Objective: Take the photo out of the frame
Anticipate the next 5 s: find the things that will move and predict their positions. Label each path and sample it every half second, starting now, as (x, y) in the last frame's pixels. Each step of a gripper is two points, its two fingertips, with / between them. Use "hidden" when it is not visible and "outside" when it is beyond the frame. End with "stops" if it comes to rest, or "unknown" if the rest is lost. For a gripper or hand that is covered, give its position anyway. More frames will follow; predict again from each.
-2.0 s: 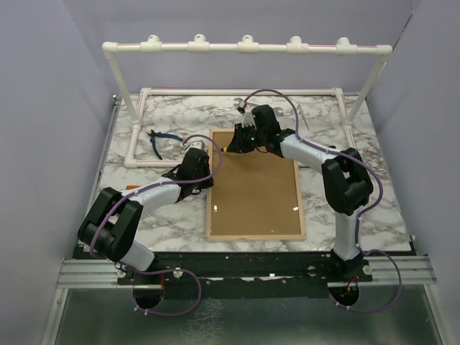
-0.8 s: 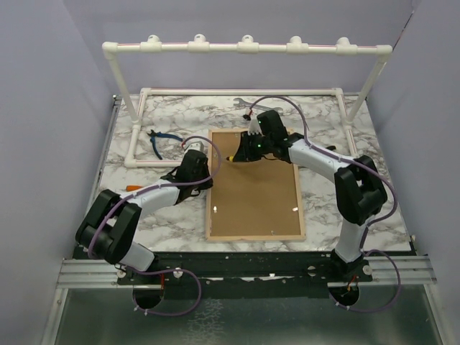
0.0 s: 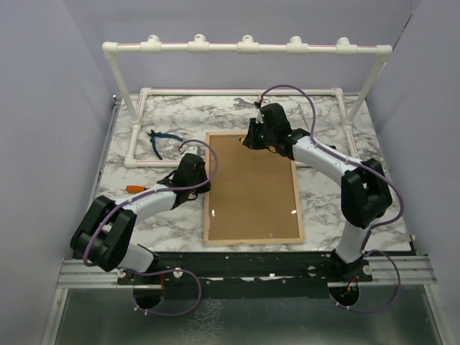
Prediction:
yellow-handled screwdriver: (244, 141) (246, 142) (244, 141) (242, 141) (241, 140) (241, 140) (241, 140) (240, 140) (239, 139) (232, 145) (255, 151)
robot's right gripper: (245, 143)/(248, 143) (247, 144)/(250, 143) (244, 144)/(247, 143) (242, 144)/(245, 144) (242, 143)/(244, 143) (244, 142)/(246, 142) (241, 143)/(244, 143) (241, 142)/(243, 142) (240, 143)/(242, 143) (233, 149)/(235, 148) (253, 139)/(256, 139)

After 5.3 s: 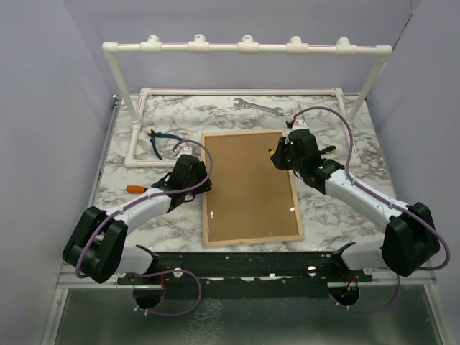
yellow-handled screwdriver: (274, 154) (281, 164) (288, 173) (292, 170) (290, 161) (289, 156) (290, 155) (290, 153) (293, 178) (302, 196) (306, 210)
robot's right gripper: (274, 157)/(276, 156) (289, 173)/(292, 173) (291, 181)/(293, 181) (292, 174)/(294, 174) (290, 168)/(293, 168) (289, 161)/(292, 161) (289, 155)/(291, 155) (292, 156)/(295, 156) (294, 178)/(296, 179) (301, 198)/(304, 199) (304, 212)/(307, 213)

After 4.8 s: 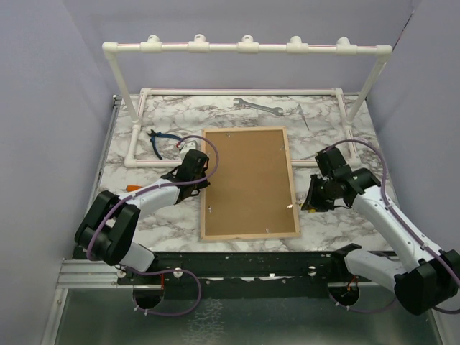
yellow-handled screwdriver: (307, 208) (303, 213) (304, 216) (303, 211) (302, 203) (296, 206) (288, 210) (279, 218) (274, 226) (279, 228) (284, 229)
robot's left gripper: (202, 179)/(204, 179) (202, 179)/(205, 179) (202, 179)/(205, 179) (202, 179)/(204, 179) (202, 179)/(204, 179) (202, 179)/(204, 179) (199, 180)/(204, 179) (189, 184)/(208, 180) (196, 212)/(211, 207) (201, 219)/(213, 216) (201, 216)/(205, 215)
robot's right gripper: (305, 208)/(308, 209) (302, 213)/(304, 214) (302, 216)/(305, 217) (302, 212)/(305, 213) (301, 203)/(304, 204) (297, 200)/(299, 200) (288, 208)/(290, 209) (276, 219)/(279, 219) (273, 229)/(275, 228) (280, 231)/(282, 230) (285, 231)/(287, 231)

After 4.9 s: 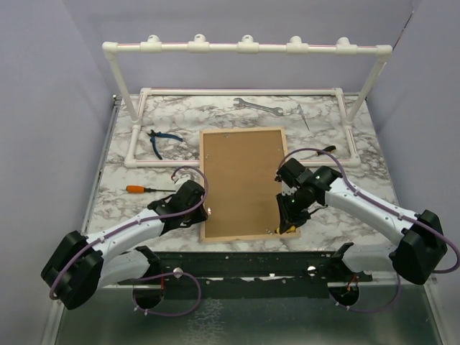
yellow-handled screwdriver: (283, 230) (289, 223) (289, 201) (296, 166) (317, 150) (309, 143) (306, 140) (308, 146) (304, 148) (299, 146) (296, 144)
robot's left gripper: (201, 217)/(206, 215) (201, 215)/(205, 214) (199, 214)/(204, 213) (198, 212)/(206, 209) (195, 209)/(206, 206) (199, 200)/(210, 197) (193, 194)/(204, 191) (194, 192)/(206, 189) (197, 193)/(208, 190) stops
robot's right gripper: (284, 231)/(287, 231) (290, 229)/(293, 229) (287, 207)/(290, 206) (295, 165)/(298, 166) (314, 149)/(317, 150) (304, 145)/(306, 146) (303, 142)/(305, 143) (306, 148)/(310, 149) (307, 147)/(313, 150) (293, 145)/(304, 148) (265, 177)/(284, 174)

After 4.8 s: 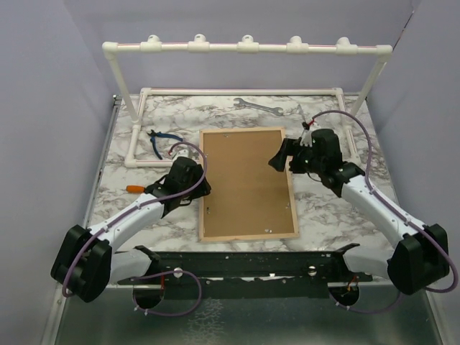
wooden picture frame: (246, 183) (246, 183) (247, 182) (247, 180) (248, 177) (246, 174) stops
robot's left gripper: (198, 190)/(209, 187) (199, 190)/(208, 187) (200, 191)/(207, 189) (200, 191)/(202, 191) (202, 184)/(203, 183) (203, 176)/(205, 176) (197, 175)/(199, 174) (196, 151)/(196, 151) (193, 166)/(197, 164) (191, 179)/(207, 174) (196, 173)/(208, 166)
robot's right gripper: (271, 161)/(289, 163) (265, 182)/(283, 178) (255, 191)/(271, 185) (246, 199)/(260, 191) (228, 214)/(242, 194) (233, 196)/(250, 180) (281, 158)/(300, 158) (277, 170)/(287, 171) (277, 172)/(288, 173) (279, 170)/(291, 171) (280, 168)/(293, 169)

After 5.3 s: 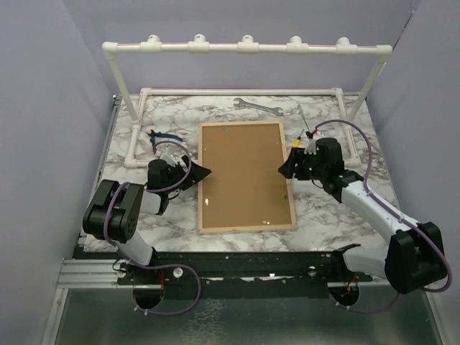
wooden picture frame: (244, 175) (247, 175) (244, 171) (241, 167) (238, 165) (232, 163) (227, 159) (231, 153) (241, 150) (251, 151) (260, 154)
robot's left gripper: (200, 176)/(210, 170) (206, 176)/(210, 173) (211, 175)/(212, 173) (207, 162)/(208, 160) (199, 155)/(202, 153) (197, 152)/(199, 150) (197, 141)/(199, 139) (217, 132)/(220, 130) (238, 128)/(242, 127) (256, 129)/(260, 128) (277, 138)/(280, 138)
robot's right gripper: (280, 169)/(292, 169) (280, 170)/(292, 170) (280, 169)/(292, 170) (282, 170)/(294, 171) (273, 169)/(273, 169) (260, 164)/(260, 164) (244, 160)/(244, 160) (245, 158)/(245, 158) (247, 158)/(247, 158) (245, 157)/(245, 157) (250, 161)/(250, 161)

